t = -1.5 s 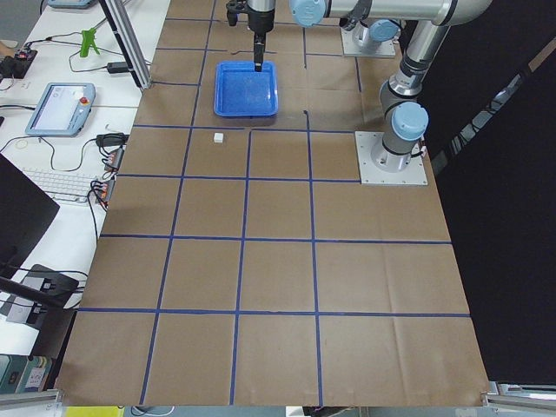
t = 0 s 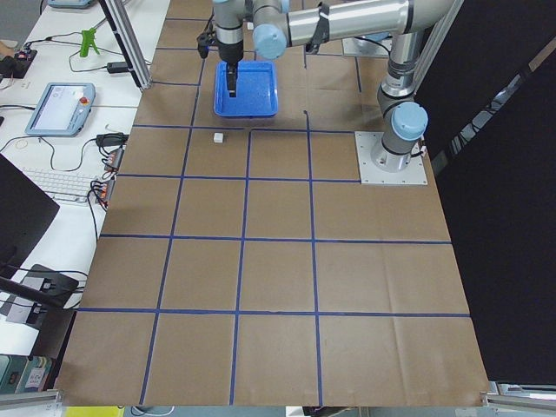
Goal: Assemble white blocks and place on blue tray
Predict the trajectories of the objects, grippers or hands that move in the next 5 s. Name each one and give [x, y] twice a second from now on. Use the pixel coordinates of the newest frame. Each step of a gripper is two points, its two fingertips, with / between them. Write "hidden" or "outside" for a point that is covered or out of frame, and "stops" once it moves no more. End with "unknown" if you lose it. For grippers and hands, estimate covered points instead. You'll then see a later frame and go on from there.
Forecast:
small white block: [218, 137] [218, 137] [218, 137] [219, 134] [221, 129] [235, 101] [243, 90] [245, 91] stops
robot's left gripper: [233, 97]/[234, 81] [211, 134]/[214, 118] [217, 146]/[222, 130] [218, 143]/[220, 135] [220, 133]/[221, 127] [235, 100]/[236, 95] [245, 89]/[249, 85] [245, 89]/[252, 88] [244, 94]/[252, 94] [239, 90]/[257, 90] [242, 68]/[264, 66]
robot's right gripper: outside outside outside [252, 3]/[235, 2] [253, 16]/[236, 16] [260, 21]/[243, 21] [262, 23]/[246, 23] [260, 24]/[246, 24] [259, 24]/[247, 24] [255, 24]/[248, 24] [249, 16]/[243, 16]

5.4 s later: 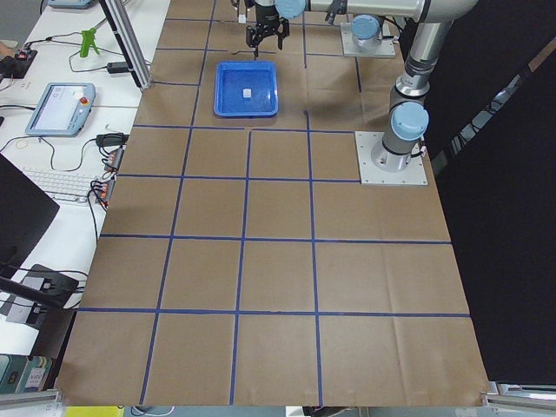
small white block: [242, 18] [240, 33] [239, 51] [240, 70] [241, 79] [244, 83] [247, 86] stops
robot's left gripper: [257, 57]/[279, 50] [260, 63]/[271, 49] [261, 67]/[264, 51] stops
robot's right gripper: [247, 19]/[240, 18] [244, 32]/[237, 32] [243, 50]/[236, 50] [243, 73]/[236, 72] [247, 82]/[239, 81] [250, 85]/[243, 84] [251, 86]/[244, 85] stops

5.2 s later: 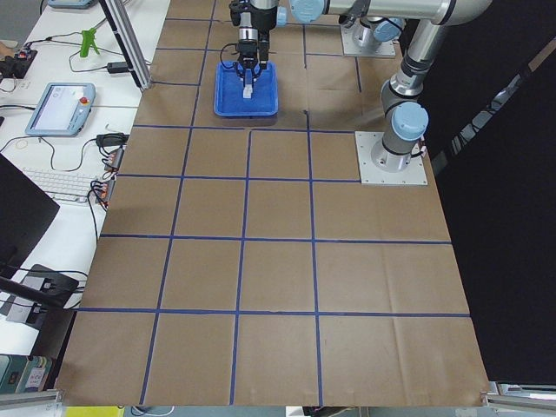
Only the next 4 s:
robot's right gripper: [253, 88]/[246, 88] [253, 88]/[245, 88] [252, 88]/[245, 88] [254, 88]/[243, 87] [254, 87]/[242, 86] [250, 72]/[231, 68] [250, 48]/[233, 43] [251, 17]/[240, 7] outside

